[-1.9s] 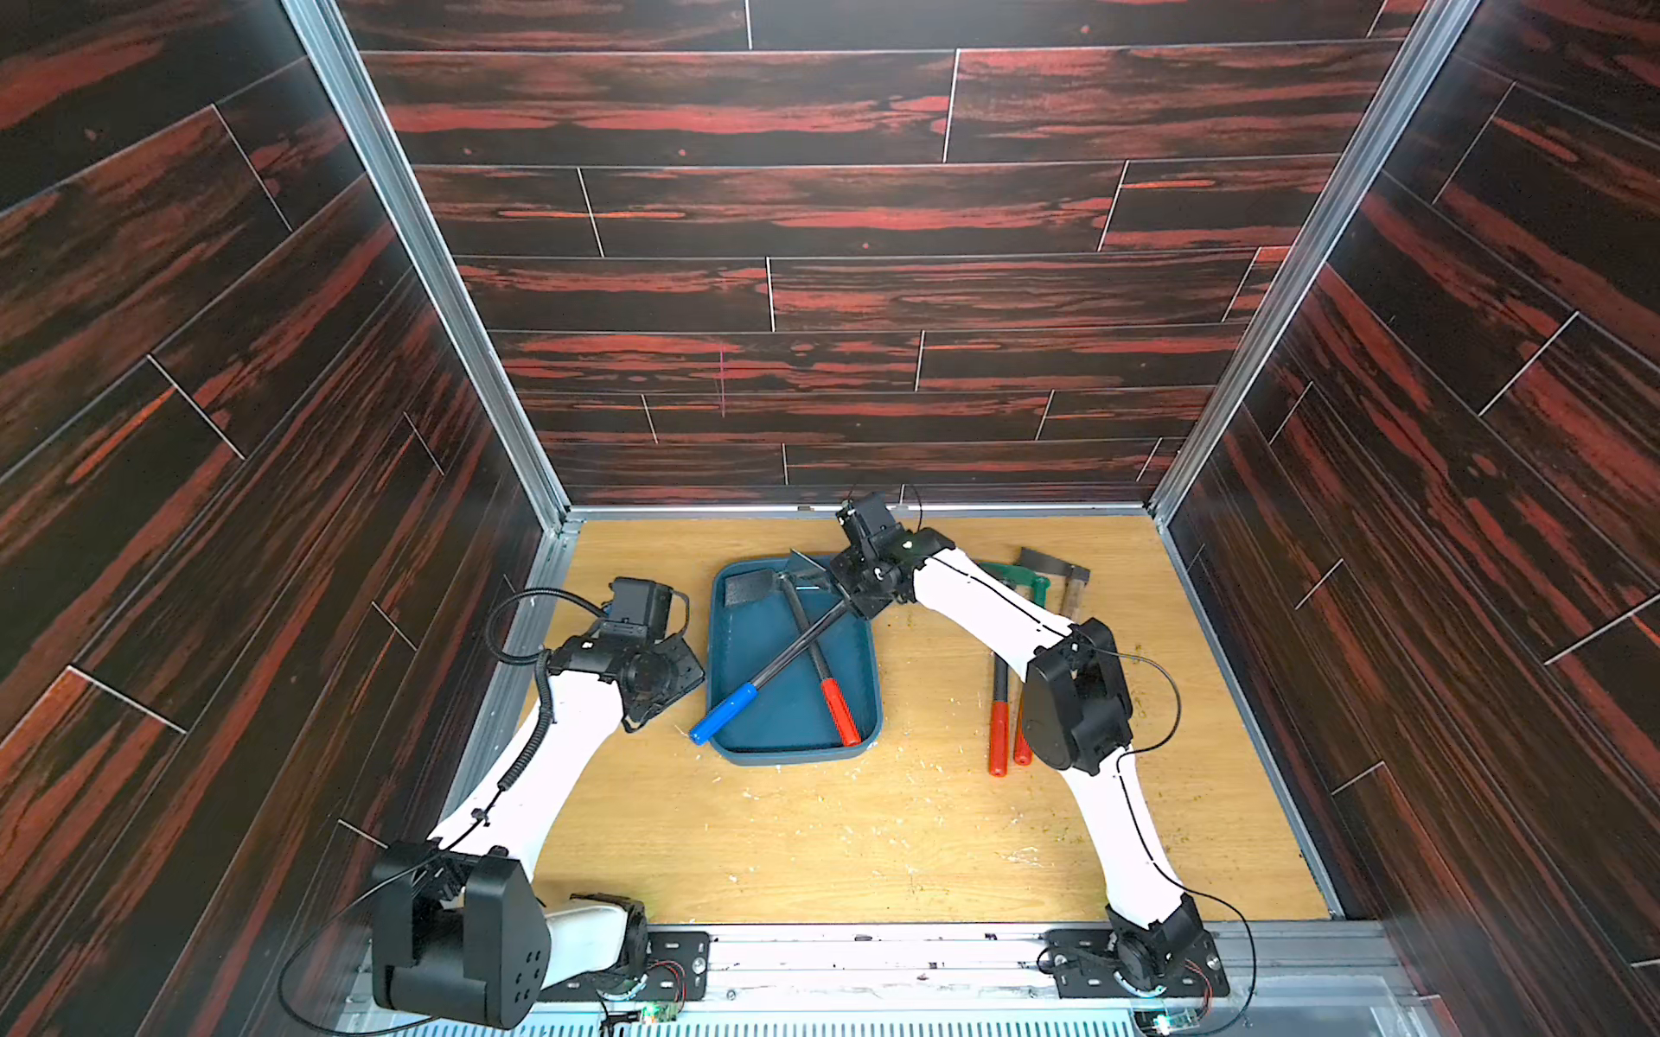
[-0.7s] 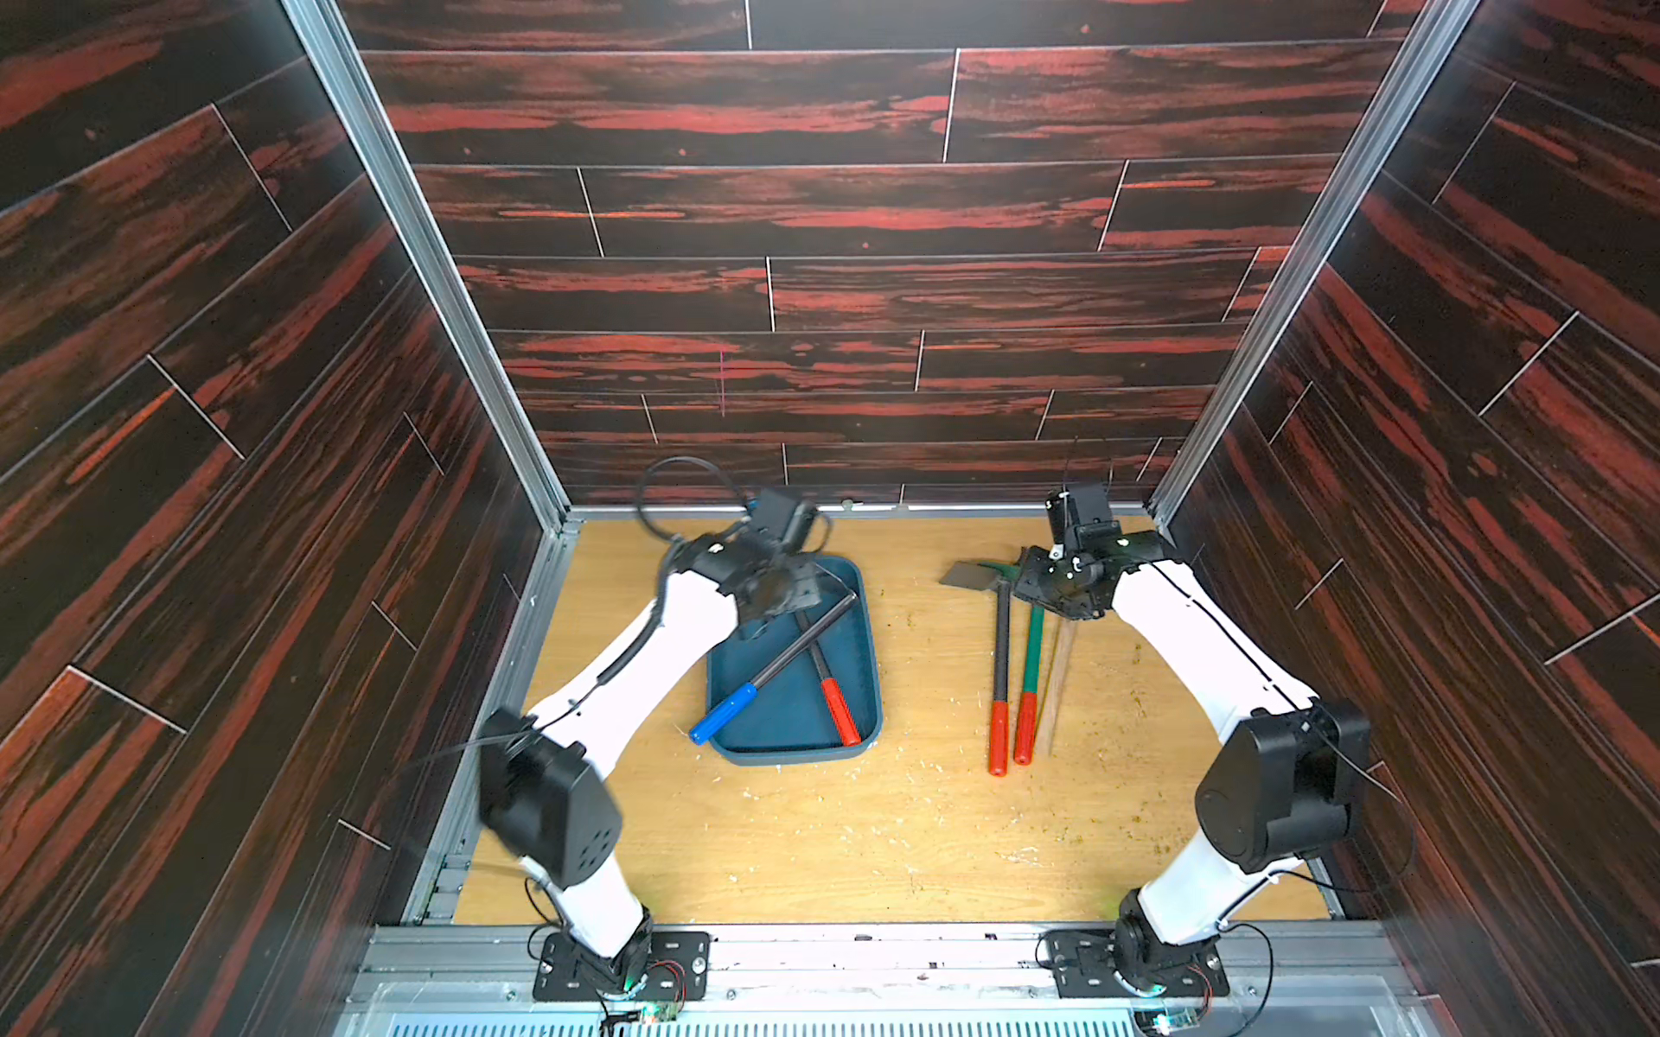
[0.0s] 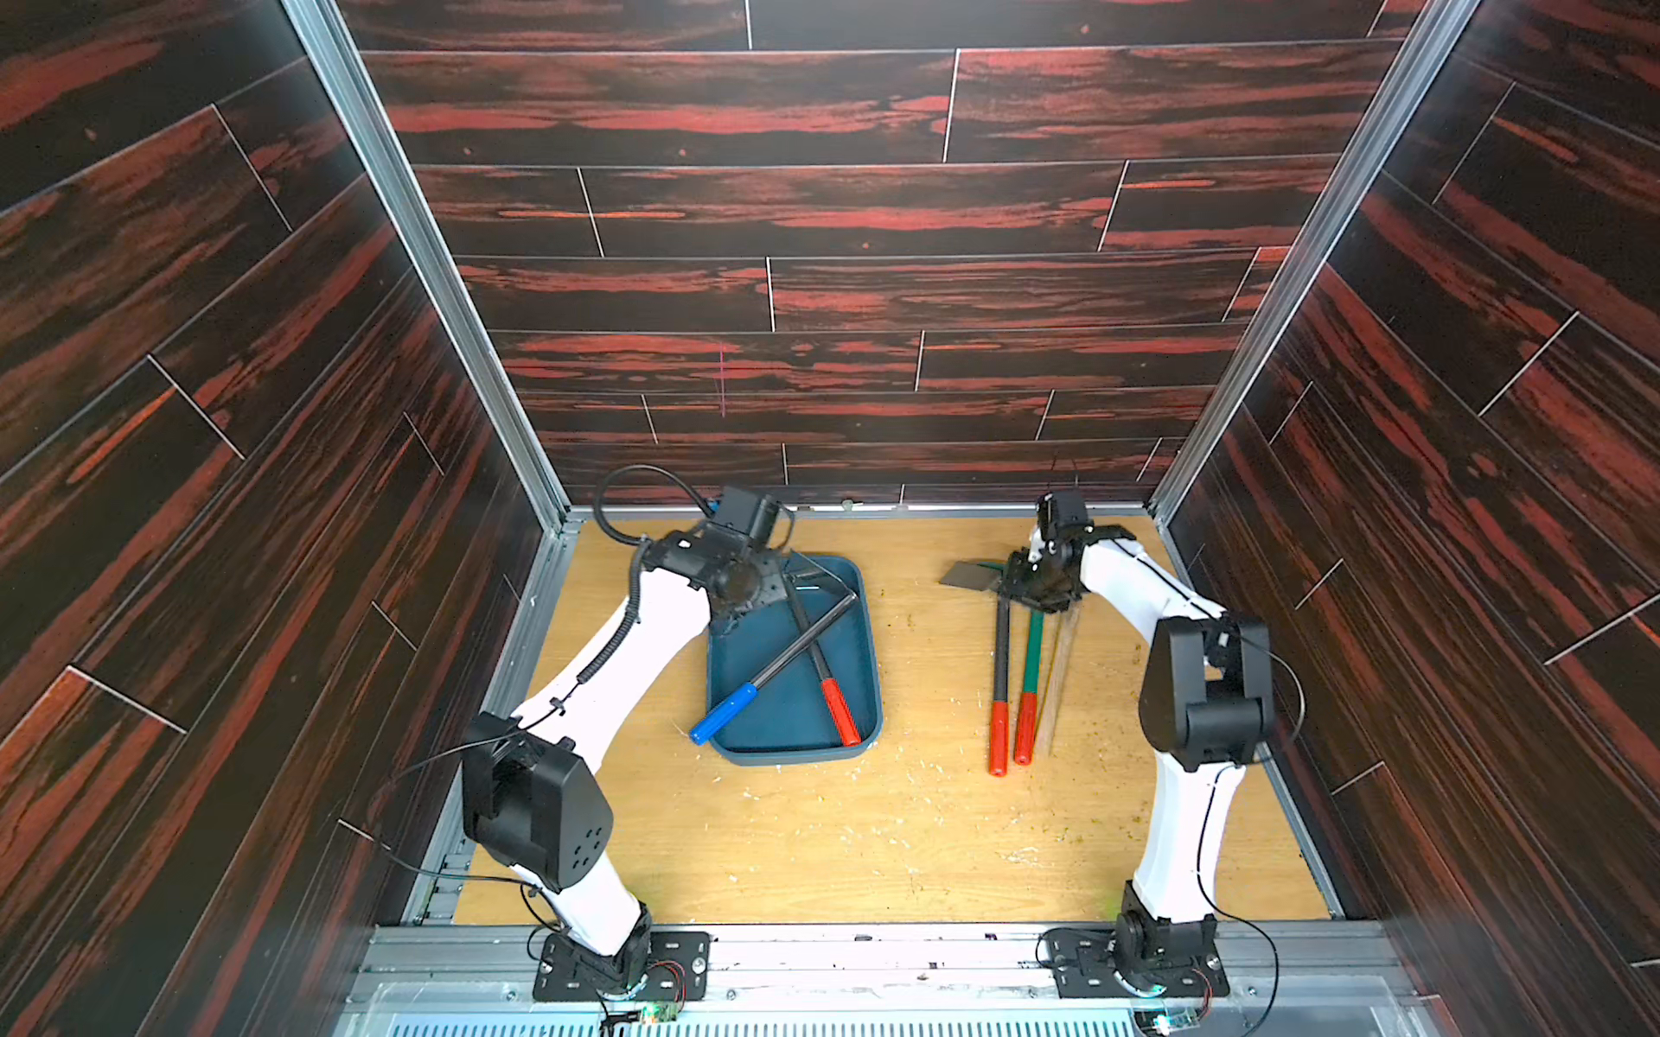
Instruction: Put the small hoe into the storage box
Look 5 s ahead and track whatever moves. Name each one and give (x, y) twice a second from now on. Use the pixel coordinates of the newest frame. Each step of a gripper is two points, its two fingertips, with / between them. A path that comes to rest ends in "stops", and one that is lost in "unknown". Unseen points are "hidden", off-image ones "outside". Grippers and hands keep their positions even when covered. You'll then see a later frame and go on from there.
grey hoe with long red grip: (996, 661) (996, 661) (996, 661) (990, 665) (981, 665) (954, 655) (907, 653) (875, 653) (843, 657) (822, 667) (829, 669)
robot's left gripper: (739, 598)/(775, 587) (730, 599)/(766, 587) (689, 612)/(723, 596) (674, 639)/(706, 622) (676, 654)/(707, 636) (678, 657)/(708, 640) (679, 663)/(709, 646) (691, 674)/(715, 660) (694, 674)/(713, 662) (718, 678)/(735, 669) (715, 688)/(733, 677)
robot's right gripper: (1001, 592)/(1023, 601) (999, 588)/(1019, 595) (991, 596)/(1010, 603) (986, 604)/(997, 607) (982, 607)/(993, 611) (965, 583)/(975, 588) (904, 560)/(915, 563) (858, 551)/(869, 552) (819, 571)/(830, 572) (798, 590)/(808, 591) (797, 610)/(807, 611)

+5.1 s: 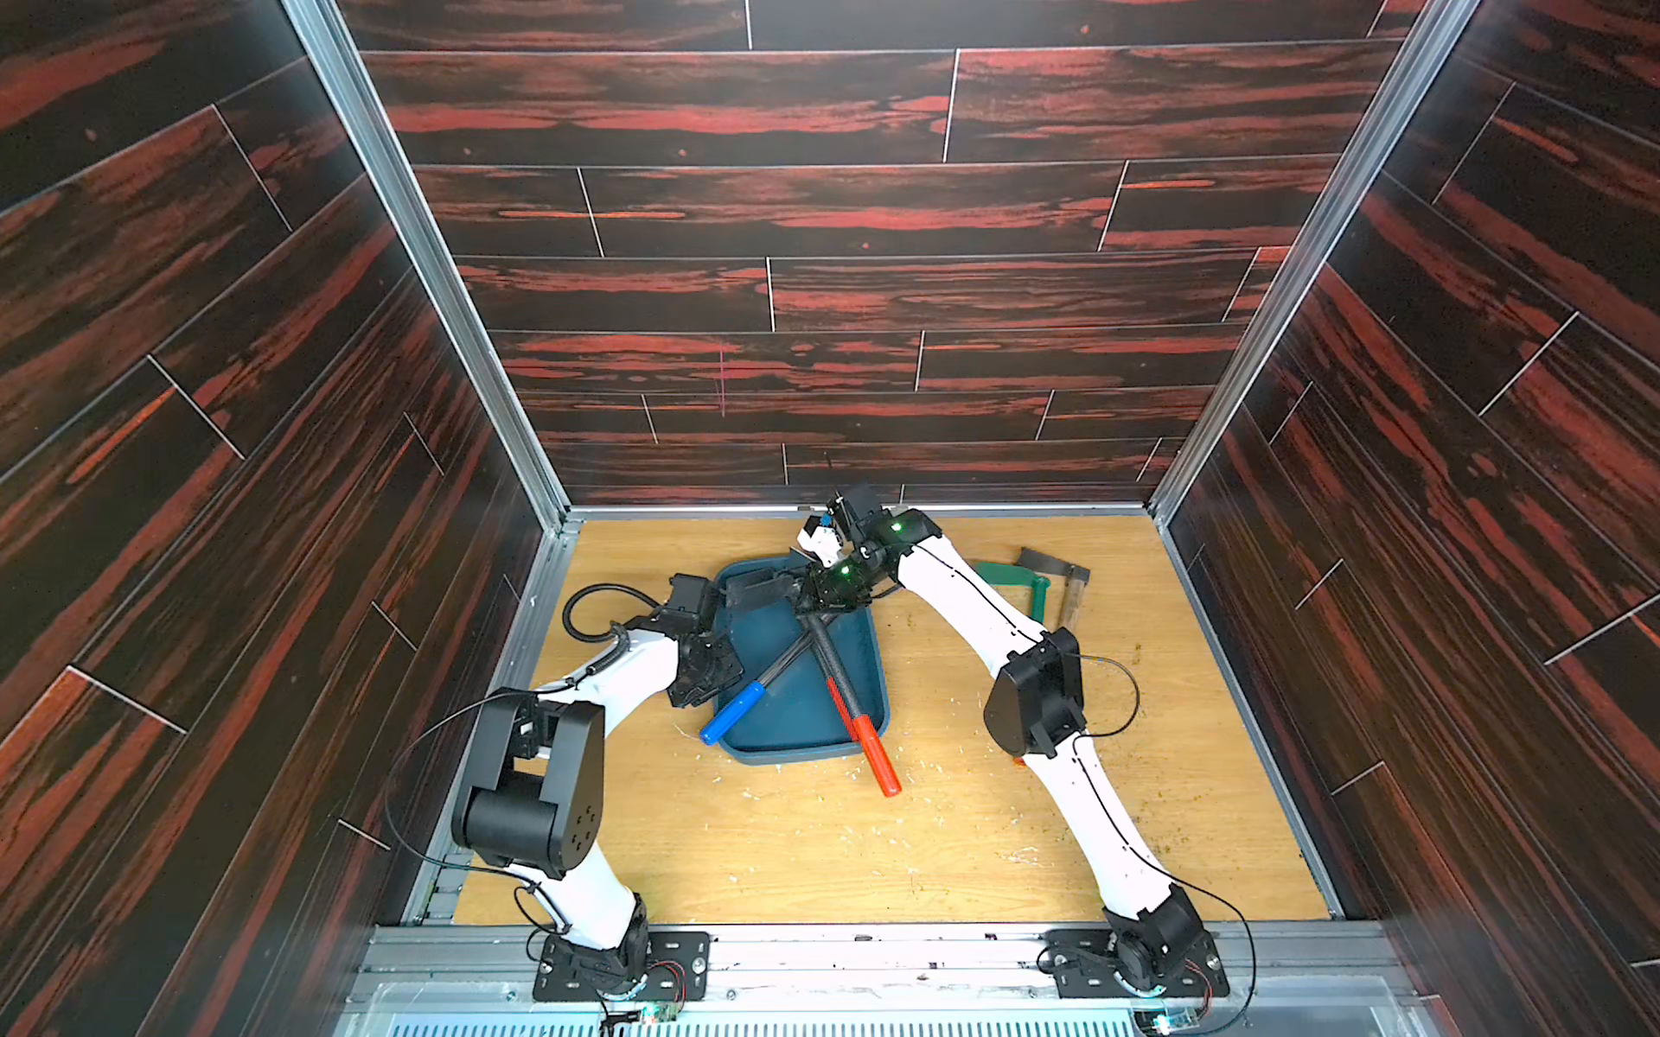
grey hoe with long red grip: (830, 669) (829, 660) (828, 652) (827, 643) (827, 646) (827, 646) (827, 646) (825, 644) stops
robot's left gripper: (715, 688)/(733, 678) (711, 684)/(730, 673) (707, 685)/(727, 674) (706, 685)/(726, 673) (701, 675)/(723, 663) (699, 669)/(721, 657) stops
robot's right gripper: (796, 610)/(806, 610) (785, 591)/(795, 590) (785, 595)/(795, 593) (775, 584)/(794, 581) (817, 574)/(837, 570) (853, 633)/(874, 629) (852, 658)/(872, 652) (845, 671)/(855, 668) (835, 667)/(845, 666) stops

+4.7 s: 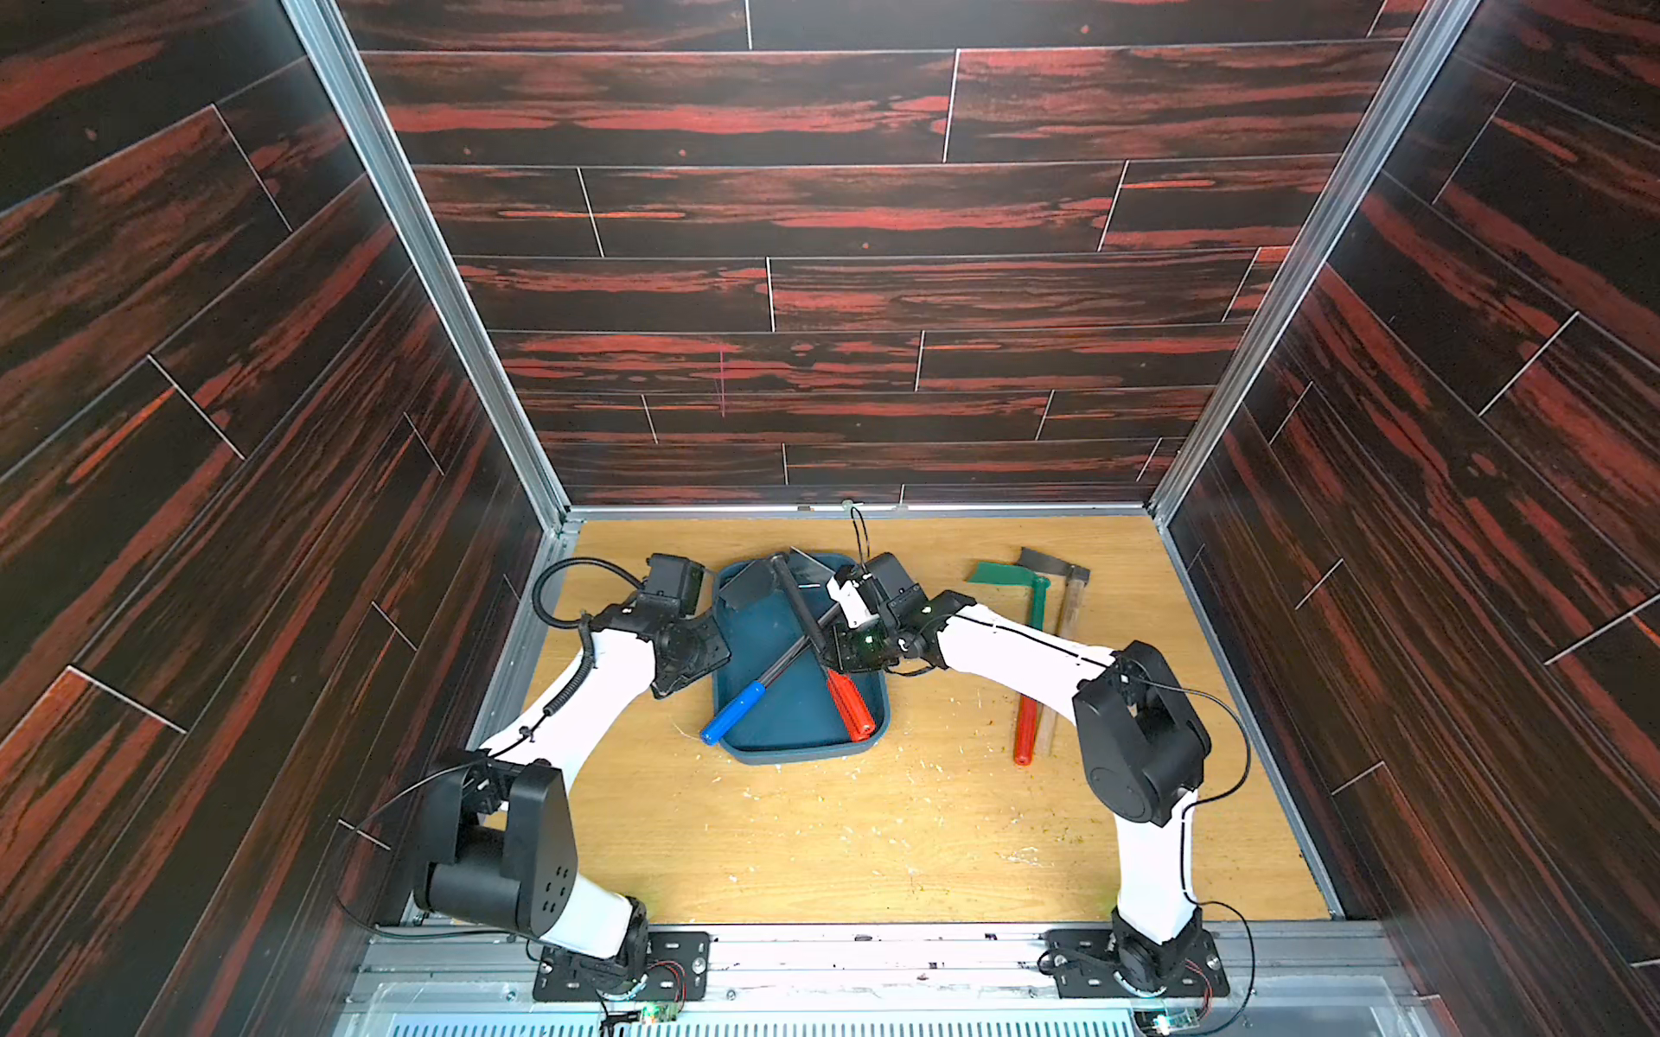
green hoe with red grip: (1027, 653) (1027, 653) (1027, 653) (1027, 653) (1027, 653) (1027, 653) (1021, 651) (1007, 652) (979, 690) (974, 705) (975, 705)
robot's left gripper: (696, 667)/(720, 654) (687, 658)/(719, 641) (723, 589)/(759, 577) (843, 574)/(878, 573) (823, 589)/(858, 587) (770, 576)/(806, 568) (763, 578)/(798, 570) (763, 580)/(798, 571) (765, 580)/(800, 572) (800, 564)/(840, 560) (885, 591)/(923, 594)
robot's right gripper: (821, 660)/(831, 659) (830, 658)/(852, 654) (871, 609)/(895, 608) (1013, 588)/(1037, 598) (1049, 620)/(1070, 632) (1038, 591)/(1055, 601) (1033, 609)/(1049, 618) (1022, 616)/(1032, 621) (977, 656)/(987, 660) (979, 633)/(1003, 645) (1072, 588)/(1096, 606)

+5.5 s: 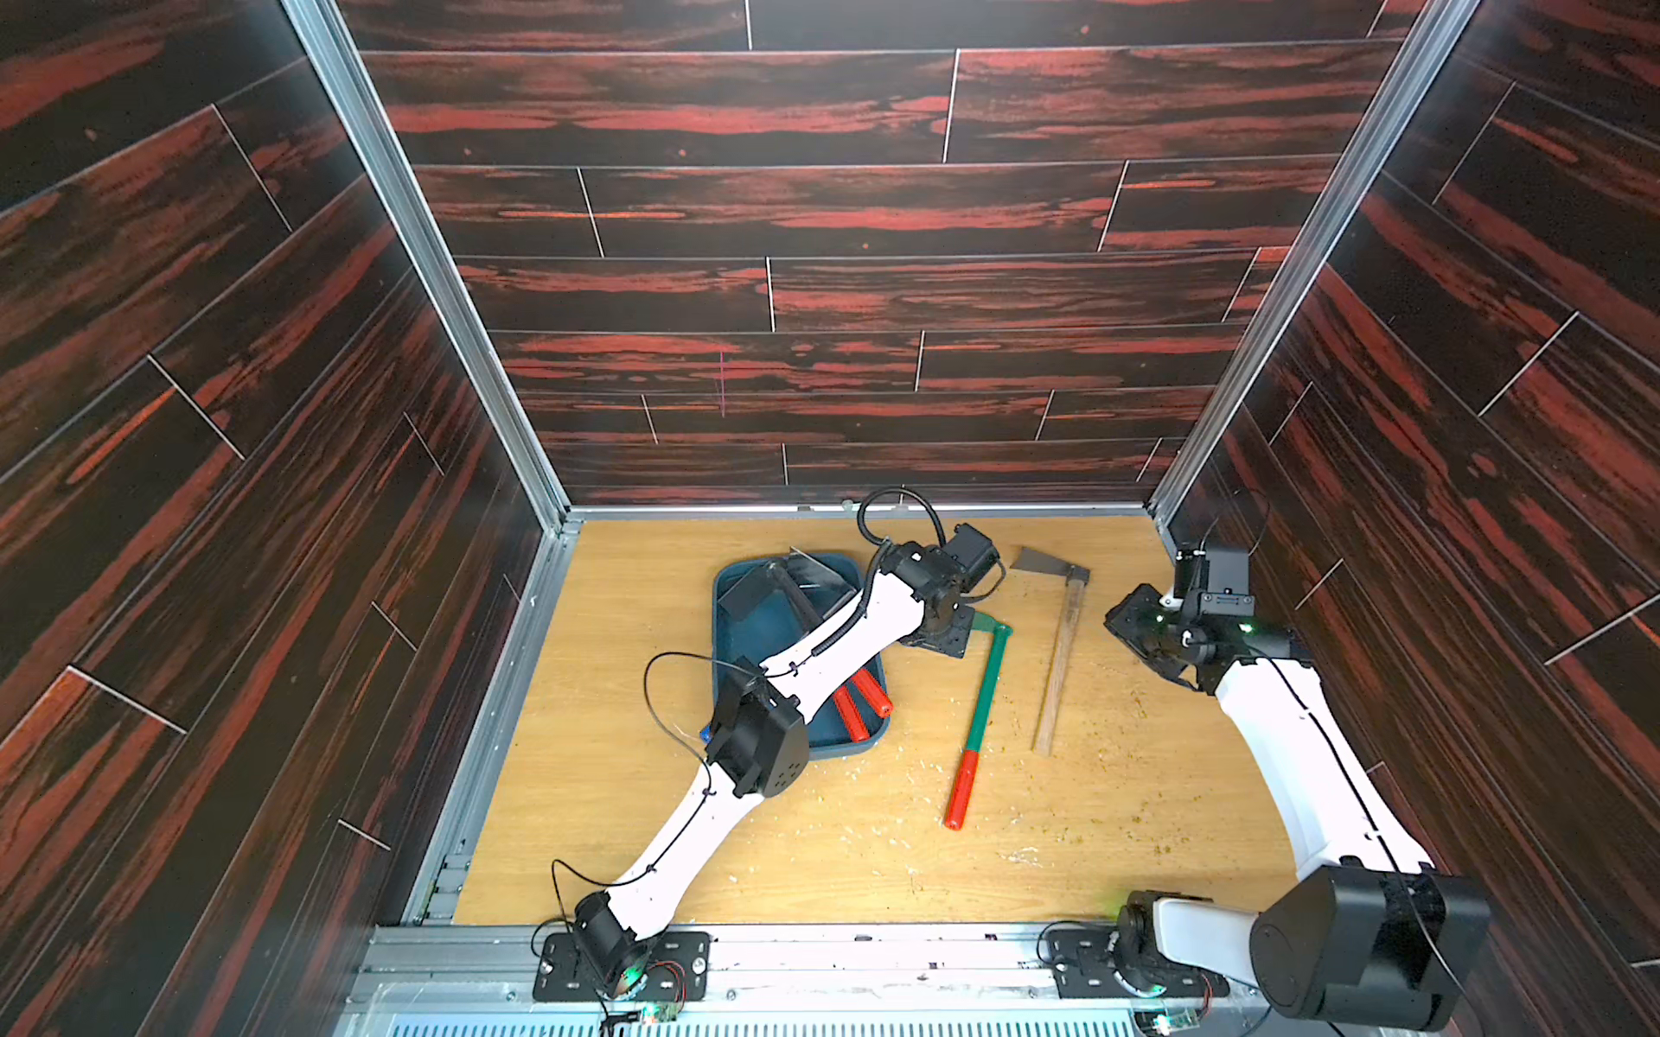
green hoe with red grip: (975, 705) (975, 705) (975, 705) (975, 705) (969, 705) (953, 716) (944, 726) stops
robot's left gripper: (919, 635)/(954, 645) (935, 646)/(970, 658) (911, 664)/(945, 676) (890, 595)/(929, 602) (887, 602)/(926, 609) (884, 602)/(923, 609) (884, 605)/(925, 614) (934, 648)/(969, 660) (944, 671)/(975, 684) (950, 689)/(981, 701) (953, 697)/(979, 706)
robot's right gripper: (1108, 614)/(1130, 634) (1062, 628)/(1083, 643) (1014, 635)/(1033, 645) (993, 653)/(1013, 662) (984, 662)/(997, 668) (959, 676)/(970, 682) (968, 645)/(991, 659) (1093, 620)/(1116, 640) (1098, 635)/(1119, 655) stops

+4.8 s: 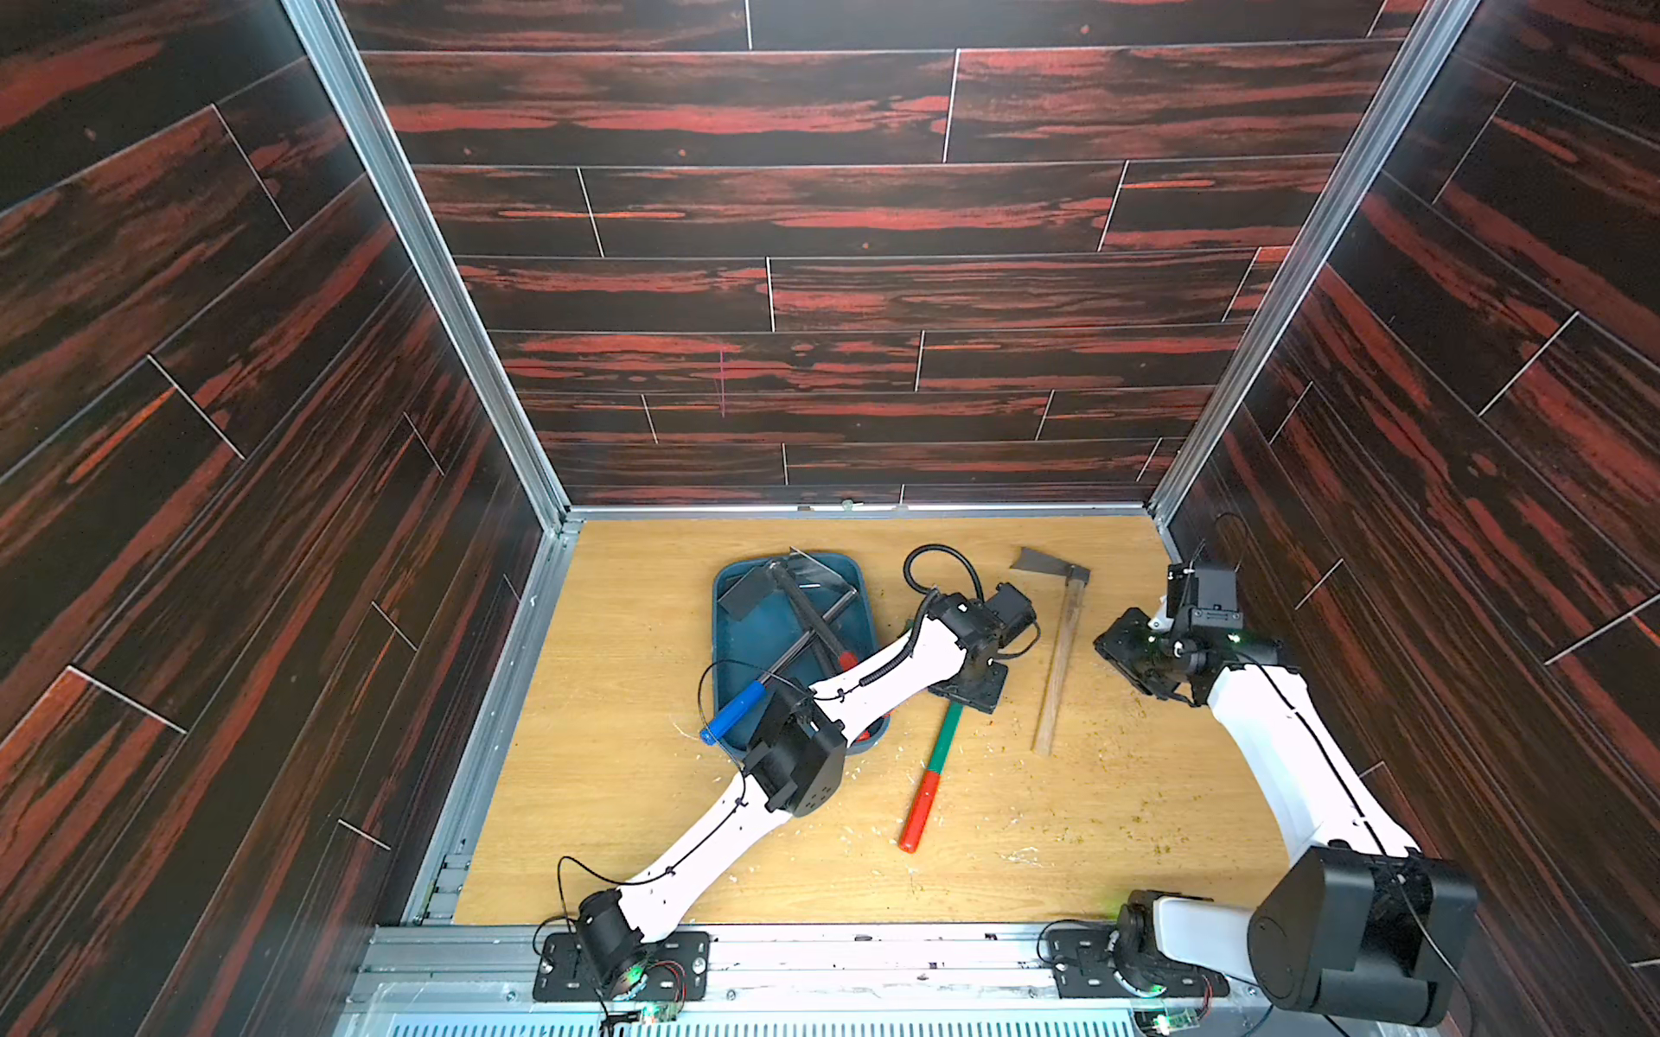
green hoe with red grip: (944, 726) (942, 724) (942, 723) (946, 706) (923, 670) (864, 647) (818, 648) (807, 656) (807, 660) (816, 655) (822, 650)
robot's left gripper: (955, 694)/(985, 705) (957, 695)/(969, 698) (957, 694)/(970, 697) (963, 669)/(976, 673) (959, 626)/(974, 629) (857, 585)/(872, 586) (827, 604)/(840, 604) (820, 602)/(832, 600) (803, 615)/(814, 611) stops

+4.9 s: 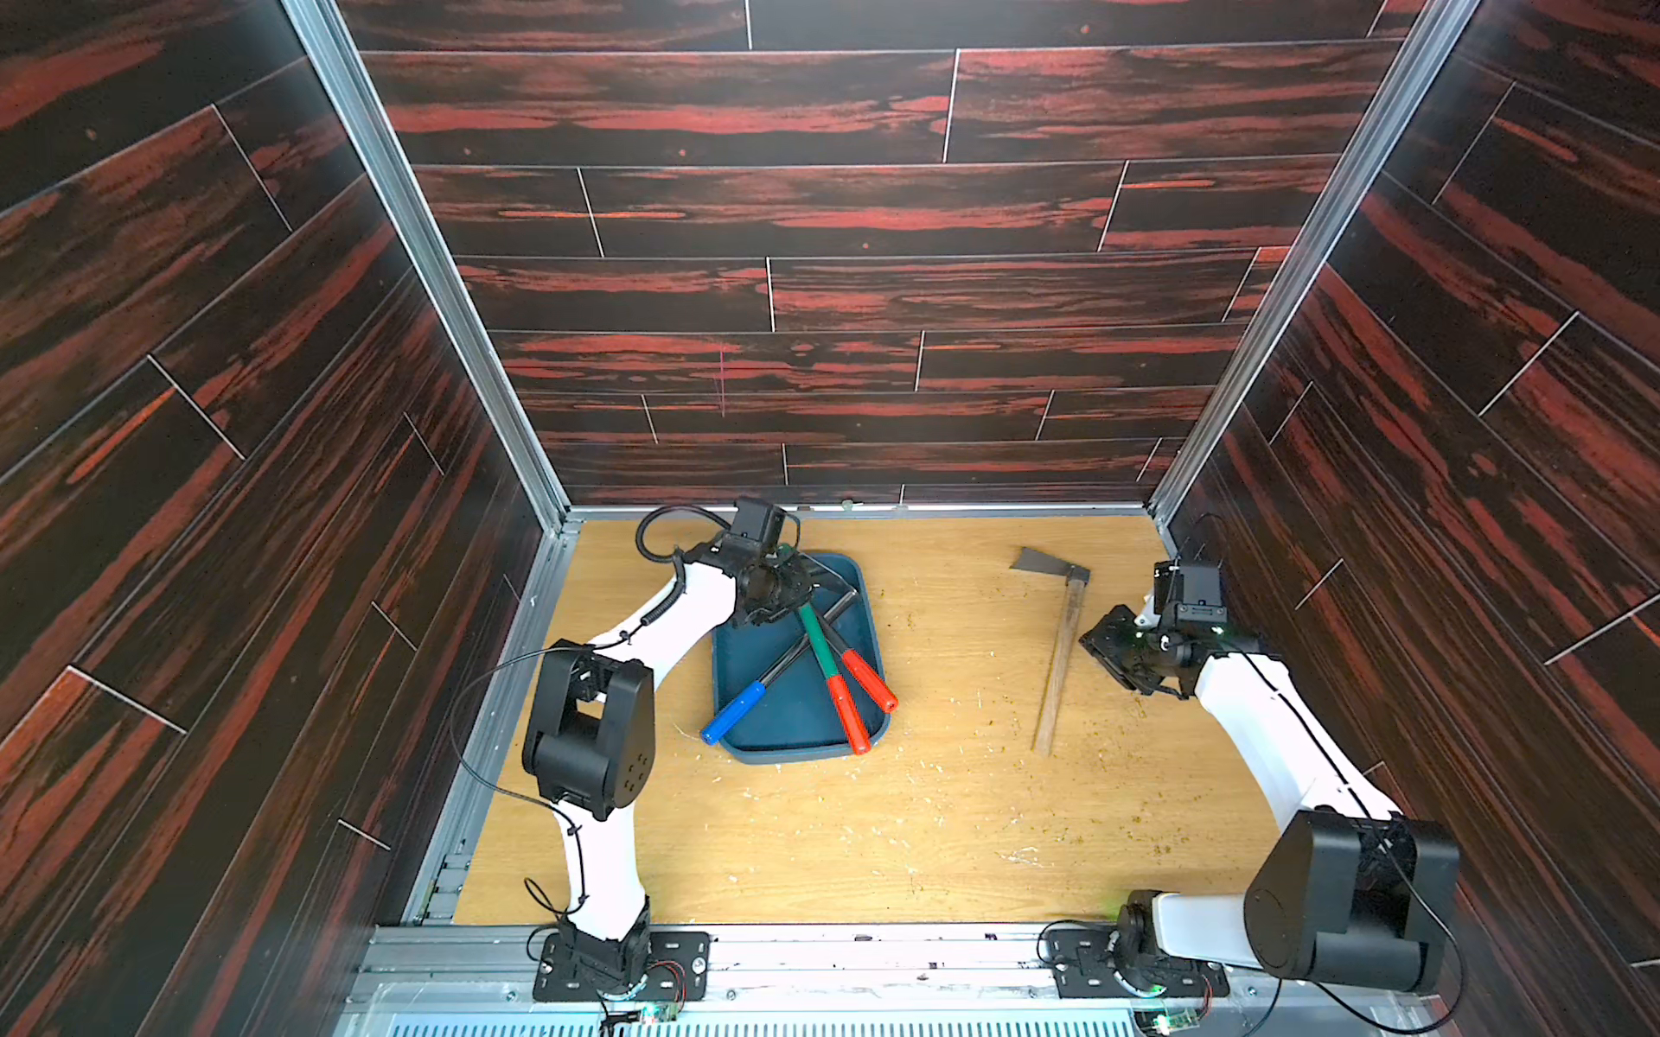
wooden-handled hoe: (1058, 638) (1058, 638) (1058, 638) (1058, 638) (1058, 638) (1058, 638) (1058, 638) (1057, 638) (1050, 642) (1036, 652) (1001, 622)
robot's left gripper: (800, 601)/(810, 594) (806, 603)/(815, 594) (796, 612)/(807, 600) (783, 609)/(804, 588) (767, 577)/(795, 563) (789, 605)/(820, 600) (782, 604)/(813, 600) (778, 600)/(810, 596) (772, 593)/(804, 589) (769, 595)/(801, 590) (724, 589)/(754, 578)
robot's right gripper: (1080, 640)/(1098, 658) (1079, 642)/(1097, 661) (1079, 642)/(1097, 660) (1080, 643)/(1099, 661) (1066, 618)/(1086, 634) (1060, 599)/(1080, 614) (1069, 586)/(1089, 599) (1067, 589)/(1088, 600) (1064, 601)/(1076, 608) (1053, 618)/(1065, 624) (1007, 565)/(1021, 570)

